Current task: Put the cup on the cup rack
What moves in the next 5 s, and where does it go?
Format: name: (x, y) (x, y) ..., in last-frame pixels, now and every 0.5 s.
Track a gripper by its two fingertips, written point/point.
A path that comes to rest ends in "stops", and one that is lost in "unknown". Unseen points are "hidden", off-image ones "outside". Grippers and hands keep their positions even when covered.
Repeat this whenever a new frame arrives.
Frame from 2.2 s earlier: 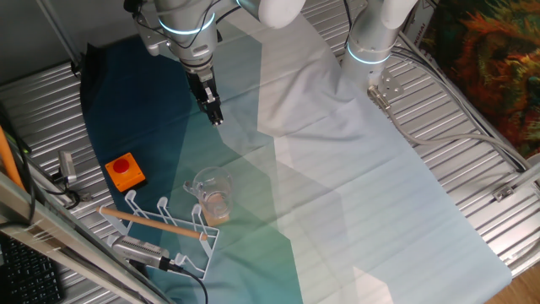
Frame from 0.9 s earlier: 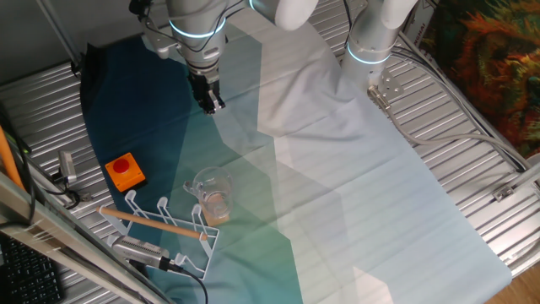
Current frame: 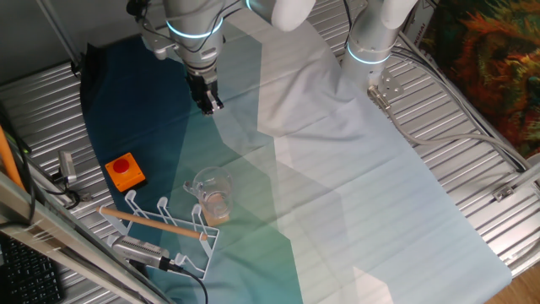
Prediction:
gripper: (206, 114)/(206, 114) (197, 120)/(197, 120) (189, 125)/(189, 125) (180, 133)/(180, 133) (175, 139)/(175, 139) (173, 145)/(173, 145) (173, 146)/(173, 146) (172, 147)/(172, 147) (173, 149)/(173, 149) (179, 160)/(179, 160) (178, 164)/(178, 164)

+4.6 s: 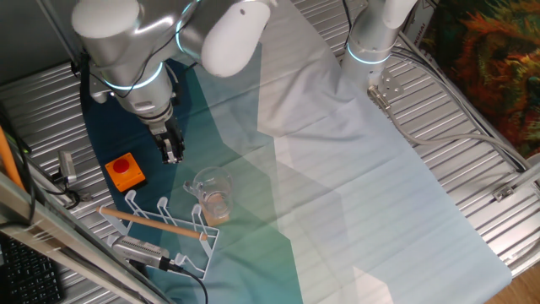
gripper: (179, 160)/(179, 160) (178, 164)/(178, 164) (182, 167)/(182, 167) (186, 170)/(186, 170) (186, 171)/(186, 171) (187, 174)/(185, 167) (187, 182)/(183, 161) (186, 180)/(184, 165) (187, 183)/(183, 162) stops

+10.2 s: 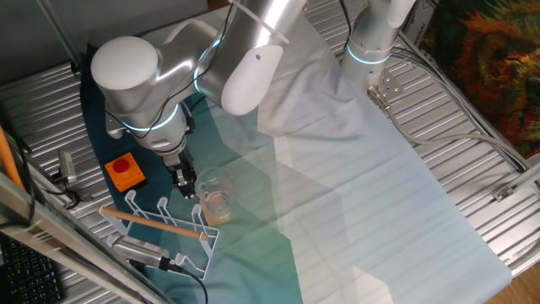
clear plastic cup with handle: (214, 192) (214, 191) (216, 188) (216, 186) (215, 185) (211, 180) (206, 173) (197, 157) (193, 144) (196, 141) (200, 138)
gripper: (191, 193)/(188, 172) (191, 192)/(188, 173) (191, 188)/(189, 178) (190, 186)/(189, 180) (190, 185)/(189, 179) (188, 180)/(187, 174) (179, 173)/(178, 167) (167, 156)/(165, 151) (164, 144)/(162, 139) (162, 144)/(161, 138) (168, 140)/(166, 134)

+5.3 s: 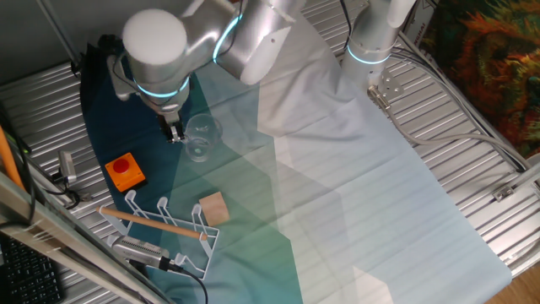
clear plastic cup with handle: (202, 137) (202, 136) (202, 138) (202, 138) (202, 138) (202, 139) (198, 142) (193, 148) (191, 151) stops
gripper: (171, 137)/(169, 132) (171, 137)/(168, 131) (170, 138)/(168, 132) (170, 138)/(168, 132) (170, 139)/(168, 133) (170, 140)/(168, 134) (164, 144)/(162, 138) (158, 151)/(156, 145) stops

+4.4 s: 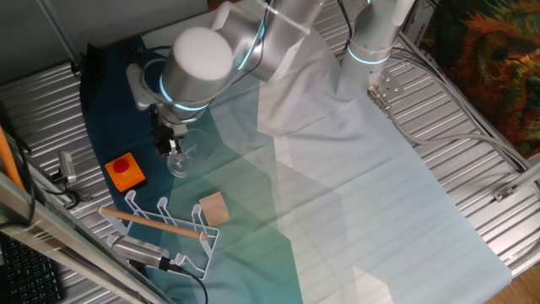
clear plastic cup with handle: (189, 152) (189, 152) (189, 152) (188, 154) (187, 155) (175, 139) (158, 131) (169, 127) (175, 126) (180, 124) (181, 123)

